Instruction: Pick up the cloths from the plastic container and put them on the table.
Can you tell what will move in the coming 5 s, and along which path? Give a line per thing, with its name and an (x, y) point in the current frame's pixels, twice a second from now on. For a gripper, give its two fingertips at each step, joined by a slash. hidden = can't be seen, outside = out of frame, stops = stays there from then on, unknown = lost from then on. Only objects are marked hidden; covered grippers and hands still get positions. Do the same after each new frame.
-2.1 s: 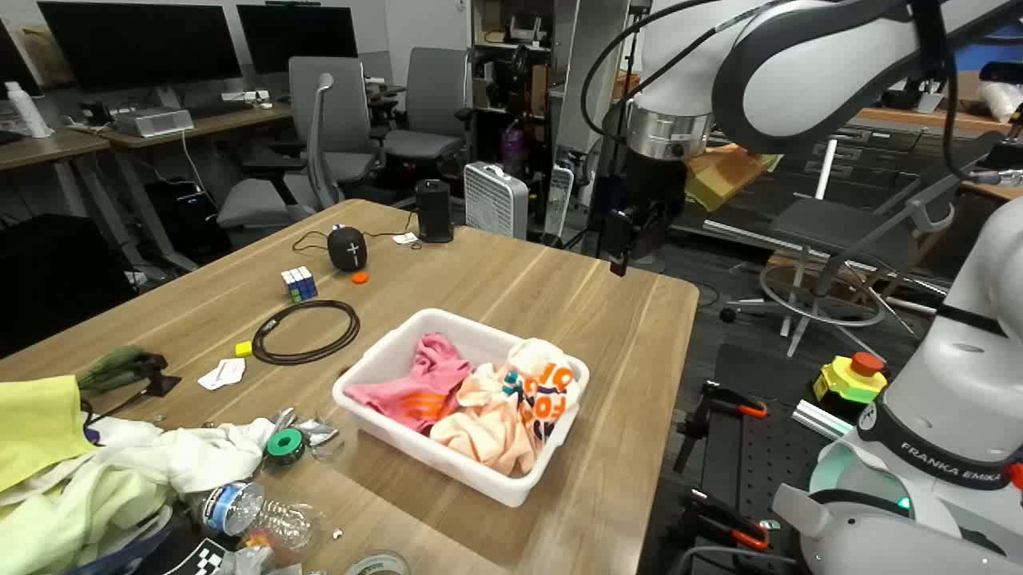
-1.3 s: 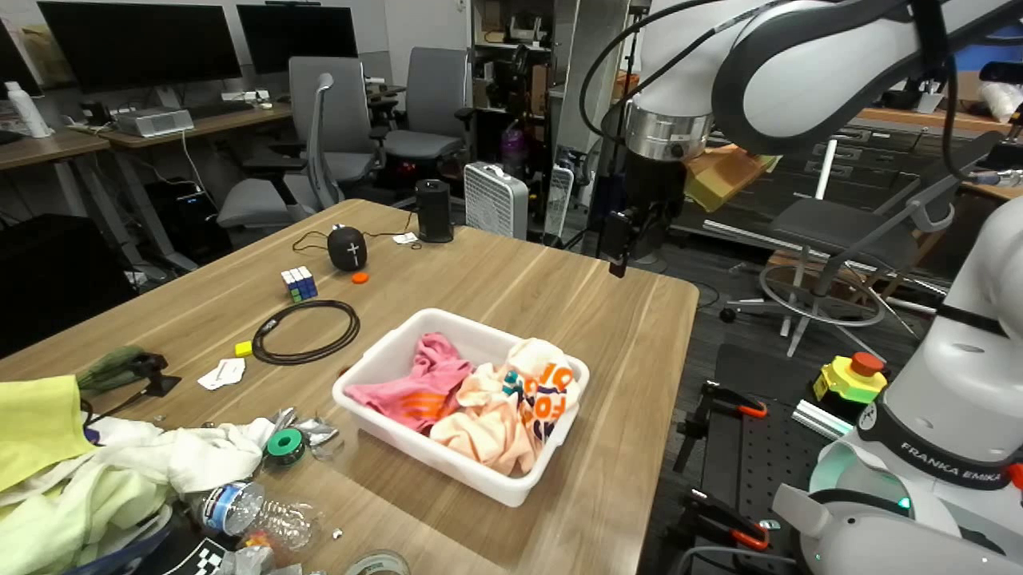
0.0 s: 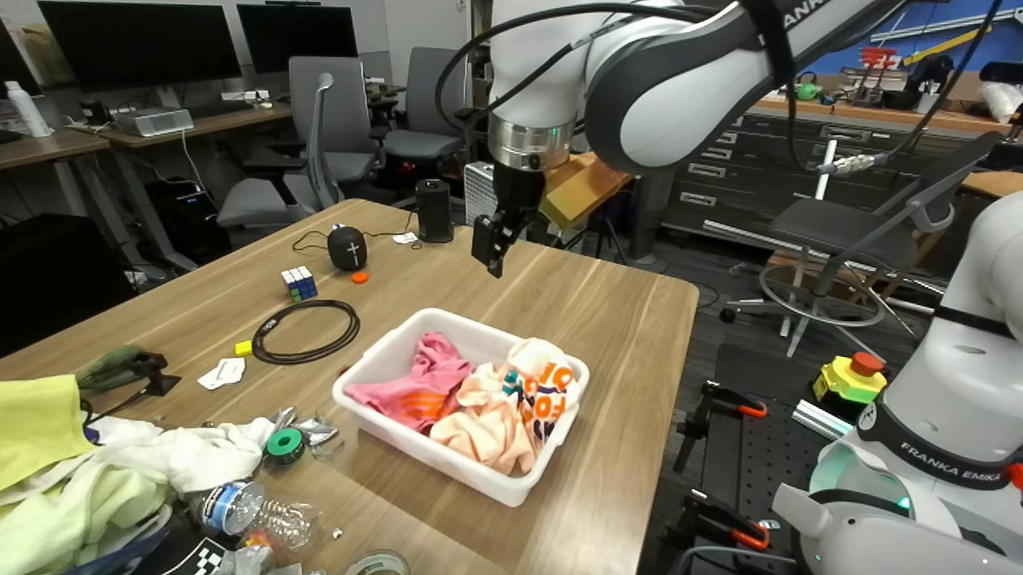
peach cloth with printed letters: (508, 406) (508, 406) (508, 406) (508, 406) (508, 407) (508, 409) (507, 411) (505, 412) (502, 409) (503, 375) (510, 310)
gripper: (536, 239)/(496, 271) (518, 287)/(480, 322) (530, 327)/(493, 364) (537, 361)/(502, 400) (541, 388)/(507, 429) (541, 395)/(508, 437) (543, 396)/(510, 436) (534, 403)/(516, 424) (523, 407)/(522, 409) (515, 365)/(512, 367) (516, 268)/(514, 268)

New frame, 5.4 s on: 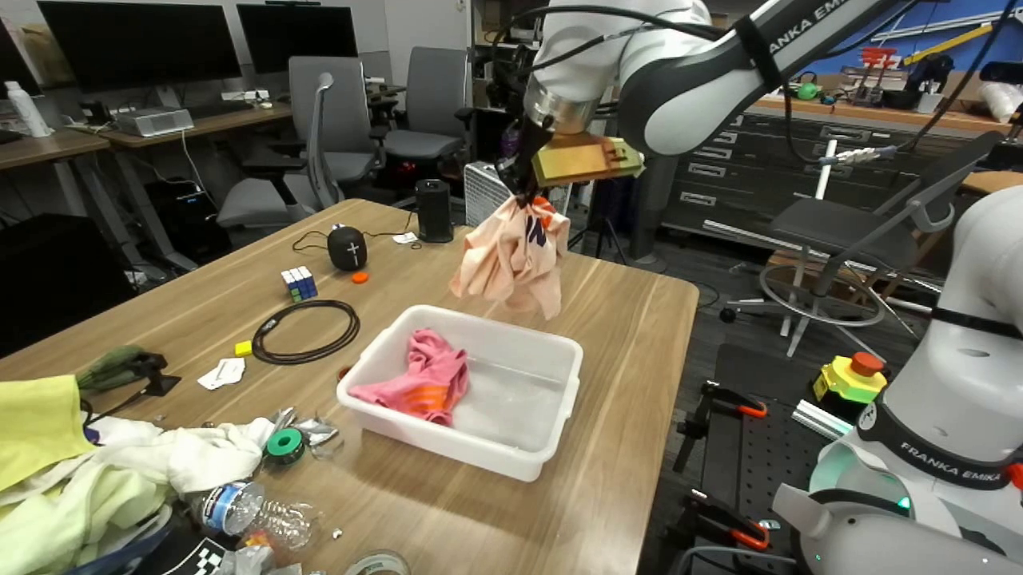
peach cloth with printed letters: (515, 257) (539, 249) (595, 276) (597, 300) (599, 324) stops
gripper: (524, 205)/(521, 206) (553, 189)/(551, 190) (597, 224)/(595, 225) (611, 231)/(586, 239) (597, 219)/(552, 235) (559, 203)/(511, 228) (507, 203)/(455, 235) (462, 219)/(408, 251) (436, 255)/(384, 288) (441, 301)/(395, 336) (445, 319)/(403, 353)

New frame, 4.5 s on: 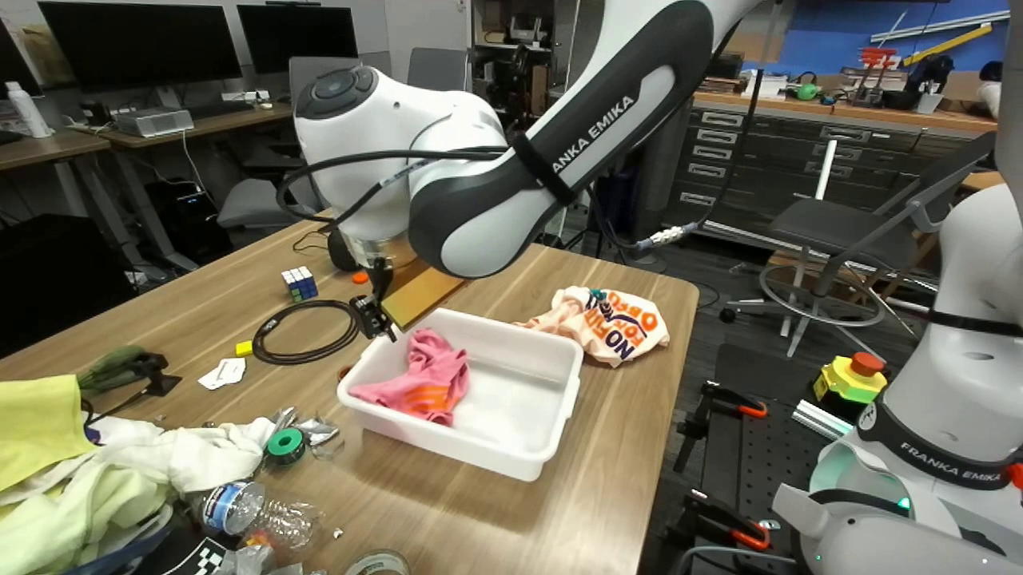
gripper: (440, 298)/(394, 334) (446, 319)/(403, 353) (433, 323)/(396, 357) (423, 323)/(396, 362) (423, 338)/(400, 378) (427, 350)/(406, 391) (428, 358)/(407, 398) (428, 365)/(406, 404) (431, 372)/(411, 410) (423, 384)/(414, 401) (418, 387)/(415, 392)

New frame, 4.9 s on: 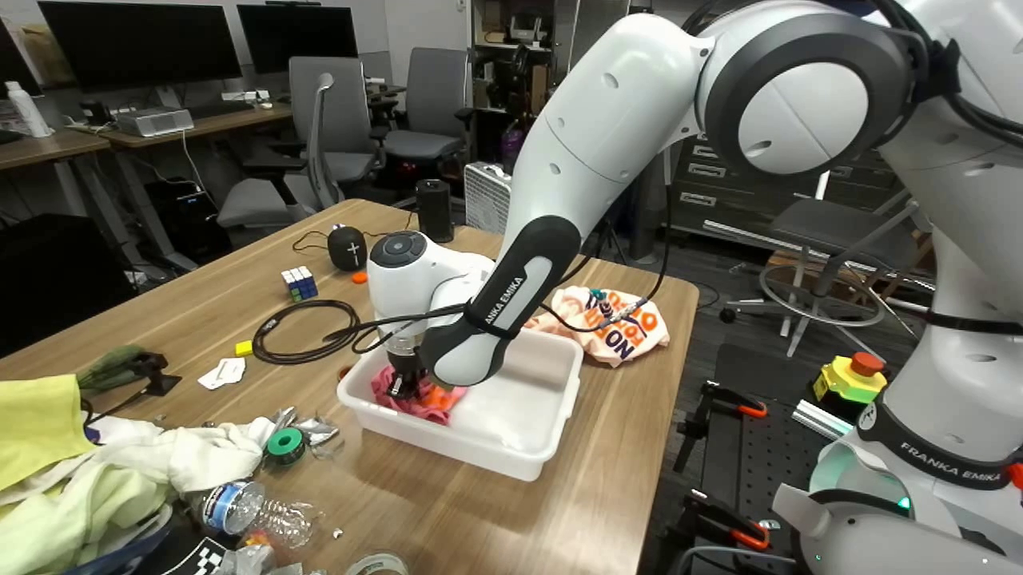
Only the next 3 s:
pink cloth with orange print: (420, 387) (417, 374) (434, 313) (466, 255) (513, 220) (568, 234) (579, 313)
gripper: (418, 388)/(415, 393) (414, 368)/(411, 373) (437, 304)/(433, 308) (472, 236)/(468, 239) (514, 200)/(509, 202) (570, 212)/(565, 214) (605, 225)/(584, 233)

